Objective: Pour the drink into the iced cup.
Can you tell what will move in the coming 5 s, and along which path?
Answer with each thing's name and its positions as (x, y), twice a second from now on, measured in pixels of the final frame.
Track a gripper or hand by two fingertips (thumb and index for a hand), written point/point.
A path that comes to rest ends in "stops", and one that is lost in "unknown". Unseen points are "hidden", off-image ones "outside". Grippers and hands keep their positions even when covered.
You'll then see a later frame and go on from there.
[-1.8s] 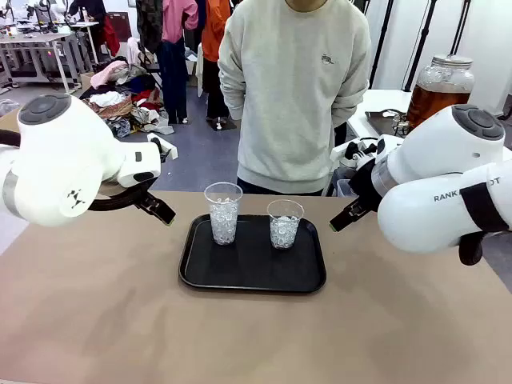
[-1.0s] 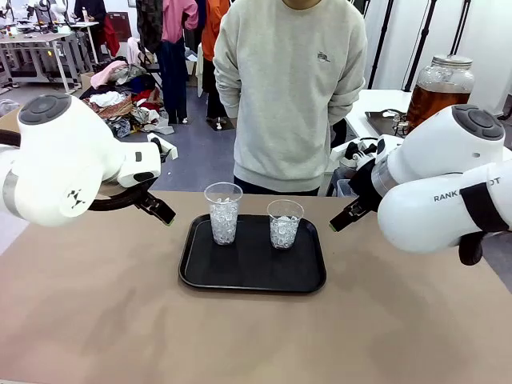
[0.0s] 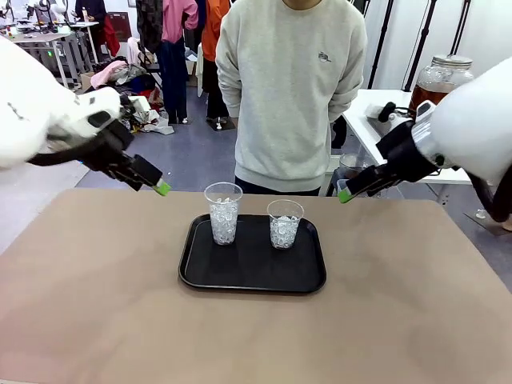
hand on the left: outside outside (218, 192)/(213, 202) (222, 194)/(217, 202) (226, 192)/(221, 201) (224, 192)/(220, 201) (221, 193)/(216, 202) (217, 190)/(210, 200) (184, 141)/(180, 150) (208, 146)/(207, 164) (228, 151)/(228, 177)
hand on the right: outside outside (306, 198)/(310, 206) (299, 197)/(303, 206) (307, 197)/(311, 206) (309, 197)/(313, 206) (306, 197)/(310, 206) (309, 198)/(313, 206) (313, 199)/(317, 208) (318, 198)/(322, 207) (323, 198)/(327, 207)
robot's left gripper: (166, 192)/(142, 187) (138, 177)/(119, 182) (134, 178)/(116, 186) (134, 171)/(116, 183) (127, 152)/(114, 176) (125, 150)/(119, 176) (122, 154)/(120, 184) stops
robot's right gripper: (367, 194)/(341, 198) (373, 195)/(353, 187) (374, 199)/(356, 190) (374, 197)/(355, 184) (379, 189)/(368, 161) (382, 186)/(380, 150) (384, 188)/(386, 151) stops

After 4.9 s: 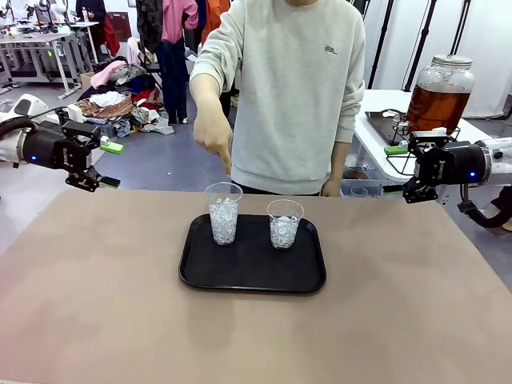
robot's left gripper: (121, 153)/(119, 184) (121, 153)/(119, 184) (121, 153)/(119, 184) (123, 153)/(121, 179) (131, 163)/(126, 173) (146, 175)/(136, 178) (145, 173)/(134, 175) (157, 182)/(150, 175) (175, 200)/(171, 185) (181, 206)/(179, 190) (181, 206)/(179, 190)

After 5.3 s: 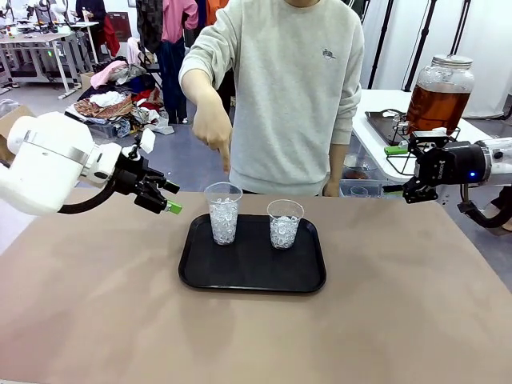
hand on the left: (228, 146)/(227, 174) (227, 146)/(227, 173) (224, 139)/(226, 162) (223, 130)/(221, 139) (231, 170)/(228, 180) (235, 187)/(230, 196) stops
robot's left gripper: (180, 211)/(180, 192) (188, 216)/(188, 194) (199, 218)/(202, 197) (199, 220)/(203, 199) (200, 221)/(203, 200) (203, 225)/(206, 204) (209, 226)/(212, 206) (211, 226)/(215, 206) (216, 227)/(220, 207) (222, 228)/(226, 209) (226, 227)/(230, 208)

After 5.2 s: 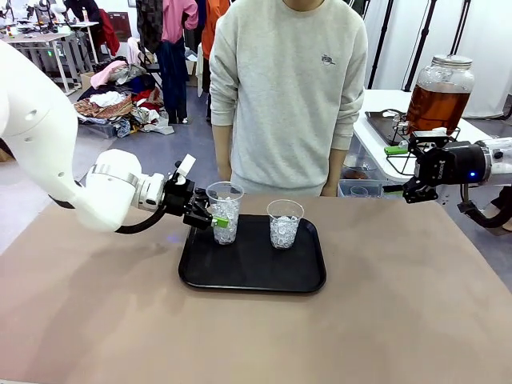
tall clear plastic cup with ice: (225, 212) (227, 211) (228, 210) (227, 206) (227, 201) (229, 188) (231, 163) (232, 144) stops
hand on the left: (232, 186)/(227, 196) (232, 186)/(227, 196) (232, 186)/(227, 196) (231, 187)/(227, 196) (229, 186)/(224, 196) (231, 168)/(225, 177) (242, 127)/(233, 133) (255, 94)/(237, 93) (261, 105)/(229, 92) (254, 128)/(224, 114) (254, 129)/(225, 117)
robot's left gripper: (228, 226)/(232, 208) (233, 225)/(235, 210) (233, 224)/(236, 209) (233, 213)/(234, 196) (234, 208)/(234, 191) (235, 192)/(234, 176) (236, 158)/(231, 145) (242, 143)/(236, 130) stops

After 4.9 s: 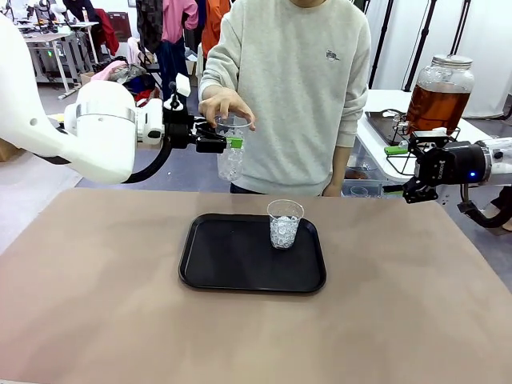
tall clear plastic cup with ice: (231, 146) (231, 146) (232, 146) (232, 145) (232, 144) (234, 142) (243, 147) (291, 147) (340, 142) (361, 142) (371, 144)
hand on the left: (254, 129)/(225, 117) (254, 129)/(225, 117) (254, 128)/(224, 117) (254, 128)/(225, 117) (255, 126)/(226, 115) (256, 124)/(228, 113) (262, 124)/(240, 117) (311, 121)/(300, 125) (362, 116)/(356, 124) (383, 114)/(382, 117) (395, 113)/(398, 111)
hand on the right: (322, 200)/(326, 209) (324, 200)/(328, 209) (323, 199)/(327, 208) (321, 198)/(325, 206) (320, 198)/(324, 206) (320, 197)/(324, 206) (318, 194)/(323, 202) (324, 154)/(329, 167) (341, 128)/(354, 140) (357, 132)/(372, 136) (372, 138)/(381, 135)
robot's left gripper: (241, 145)/(235, 132) (241, 144)/(235, 132) (241, 144)/(235, 131) (240, 146)/(233, 131) (232, 152)/(225, 137) (205, 172)/(202, 154) (179, 189)/(181, 167) (165, 197)/(169, 173) stops

